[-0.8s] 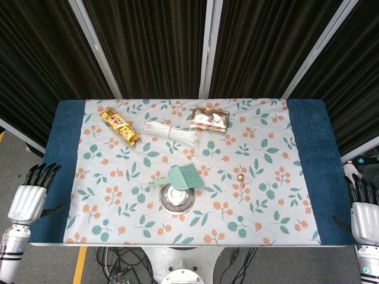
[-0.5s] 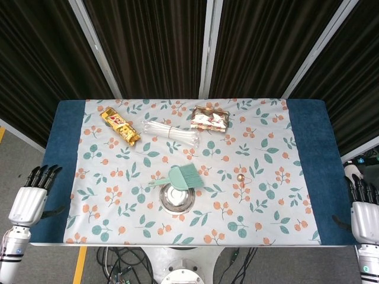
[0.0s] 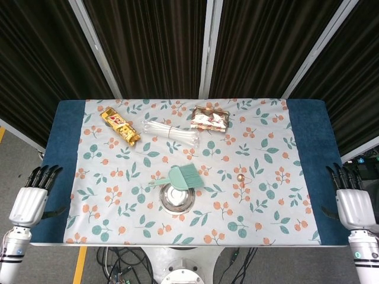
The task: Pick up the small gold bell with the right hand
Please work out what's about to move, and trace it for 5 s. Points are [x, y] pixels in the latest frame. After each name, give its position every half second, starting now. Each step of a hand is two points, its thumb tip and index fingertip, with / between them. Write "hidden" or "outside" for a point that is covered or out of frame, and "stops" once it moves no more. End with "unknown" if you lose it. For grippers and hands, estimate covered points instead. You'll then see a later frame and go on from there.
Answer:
small gold bell: [240, 177] [240, 177] [240, 177] [240, 177] [240, 177] [240, 177] [240, 177] [240, 177] [240, 177] [240, 175] [236, 168]
right robot hand: [322, 206]/[326, 166] [286, 194]/[279, 157] [259, 185]/[244, 151] [247, 182]/[233, 154] [244, 181]/[233, 161] [243, 179]/[236, 167] [243, 177]/[238, 171] [242, 177]/[240, 174] [242, 176]/[240, 174] [241, 175]/[239, 173] [240, 168]/[238, 166]

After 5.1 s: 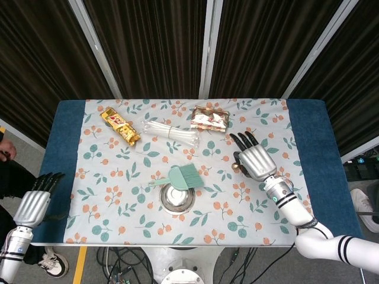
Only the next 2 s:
small gold bell: [235, 166] [245, 162] [238, 168] [232, 173] [230, 173]
right robot hand: [239, 166]/[238, 164] [248, 163]/[246, 160] [241, 168]/[239, 166] [234, 172]/[233, 170] [236, 176]/[223, 154]

